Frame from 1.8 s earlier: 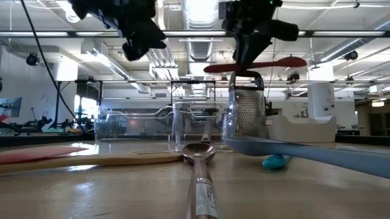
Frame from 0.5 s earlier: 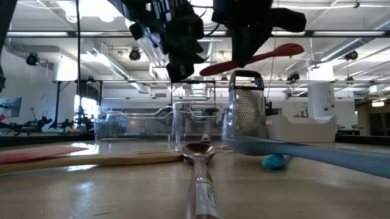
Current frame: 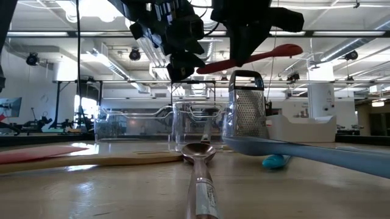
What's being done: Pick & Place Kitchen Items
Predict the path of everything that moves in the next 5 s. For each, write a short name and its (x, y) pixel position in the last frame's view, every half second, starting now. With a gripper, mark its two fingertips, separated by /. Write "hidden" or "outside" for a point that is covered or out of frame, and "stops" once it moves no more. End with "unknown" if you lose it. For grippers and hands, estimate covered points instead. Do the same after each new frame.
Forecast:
red slotted spoon: (251, 59) (239, 51) (234, 46) (235, 44) (228, 53) (213, 68) (206, 85) (206, 94) (209, 91) (210, 89) (207, 96)
robot's left gripper: (202, 66)/(201, 54) (203, 69)/(201, 51) (201, 64)/(201, 59) (202, 63)/(202, 57) (203, 81)/(204, 79) (206, 86)/(208, 84) (200, 102)/(203, 100) (201, 116)/(204, 114) (206, 108)/(209, 106) (197, 102)/(200, 101) (188, 109)/(192, 108)
robot's right gripper: (238, 65)/(235, 63) (225, 56)/(222, 54) (220, 52)/(217, 50) (218, 47)/(213, 42) (261, 28)/(256, 26) (288, 23)/(286, 23) (299, 34)/(299, 34) (303, 44)/(303, 43) (301, 43)/(301, 42) (301, 44)/(301, 42) (305, 54)/(304, 51)

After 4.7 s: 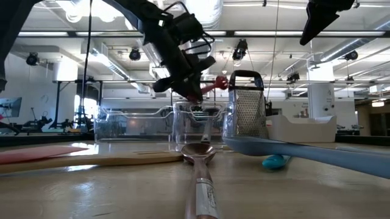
red slotted spoon: (209, 89) (206, 101) (204, 114) (201, 127) stops
robot's left gripper: (197, 103)/(201, 102) (187, 112)/(190, 111) (187, 121)/(194, 118) (191, 109)/(205, 102) (213, 51)/(223, 41) (177, 46)/(185, 40) (163, 53)/(171, 47) stops
robot's right gripper: (302, 45)/(302, 43) (306, 61)/(305, 57) (302, 59)/(301, 56) (302, 59)/(301, 56) (308, 62)/(306, 61) (363, 72)/(359, 78) outside outside outside outside outside

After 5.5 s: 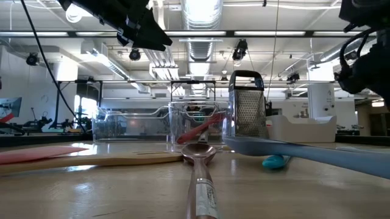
robot's right gripper: outside (376, 139)/(381, 141) (352, 138)/(358, 139) (363, 141)/(375, 142) (387, 156)/outside outside outside outside outside (387, 100)/(387, 100) outside

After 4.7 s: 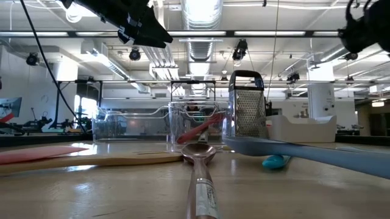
green spatula: hidden hidden hidden hidden (385, 141) (369, 118) (341, 104) (303, 66) (265, 29) (260, 22) (260, 21)
robot's left gripper: (166, 46)/(172, 41) (166, 46)/(172, 40) (166, 45)/(172, 40) (166, 45)/(172, 40) (166, 45)/(172, 40) (166, 45)/(172, 40) (166, 45)/(172, 40) (166, 46)/(173, 39) (200, 39)/(206, 26) (249, 41)/(253, 24) (264, 42)/(267, 27)
robot's right gripper: outside outside outside outside outside (389, 127)/(389, 127) (315, 95)/(315, 95) (293, 71)/(293, 71) (260, 18)/(260, 19) (254, 1)/(254, 2) outside

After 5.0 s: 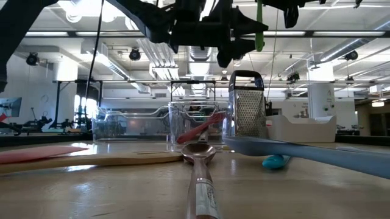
green spatula: (260, 21) (258, 22) (241, 32) (204, 36) (193, 45) (189, 55) (188, 56) (190, 52) (203, 55) (222, 64) (279, 70)
robot's left gripper: (264, 42)/(267, 27) (265, 35)/(265, 34) (230, 53)/(230, 52) (165, 56)/(164, 54) (154, 69)/(153, 68) (151, 68)/(150, 66) (150, 68)/(149, 66) (150, 66)/(149, 64) (156, 61)/(155, 59) (161, 64)/(157, 56) (170, 58)/(166, 50)
robot's right gripper: outside outside outside outside/(263, 3) (235, 5)/(232, 15) (217, 30)/(215, 40) (215, 40)/(213, 48) (217, 42)/(216, 51) (215, 48)/(214, 53) (242, 63)/(242, 63) (295, 69)/(295, 69)

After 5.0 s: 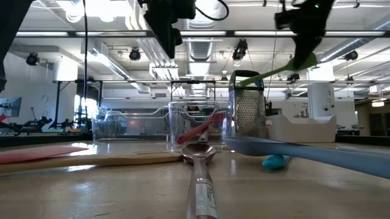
green spatula: (279, 70) (293, 81) (300, 95) (297, 105) (294, 103) (293, 103) (302, 97) (304, 94) (299, 98) (294, 113) hidden
robot's left gripper: (170, 58)/(166, 50) (176, 55)/(172, 47) (181, 54)/(177, 47) (179, 54)/(175, 47) (180, 54)/(176, 47) (180, 55)/(176, 49) (180, 55)/(176, 50) (192, 51)/(188, 47) (191, 51)/(187, 46) (190, 46)/(186, 41) (190, 46)/(186, 41)
robot's right gripper: (295, 69)/(295, 69) (322, 88)/(322, 88) (300, 95)/(301, 95) (308, 106)/(308, 106) (304, 108)/(304, 107) (302, 104)/(302, 104) (306, 97)/(306, 97) (324, 90)/(324, 90) (307, 101)/(307, 101) (304, 117)/(304, 117) (306, 117)/(307, 116)

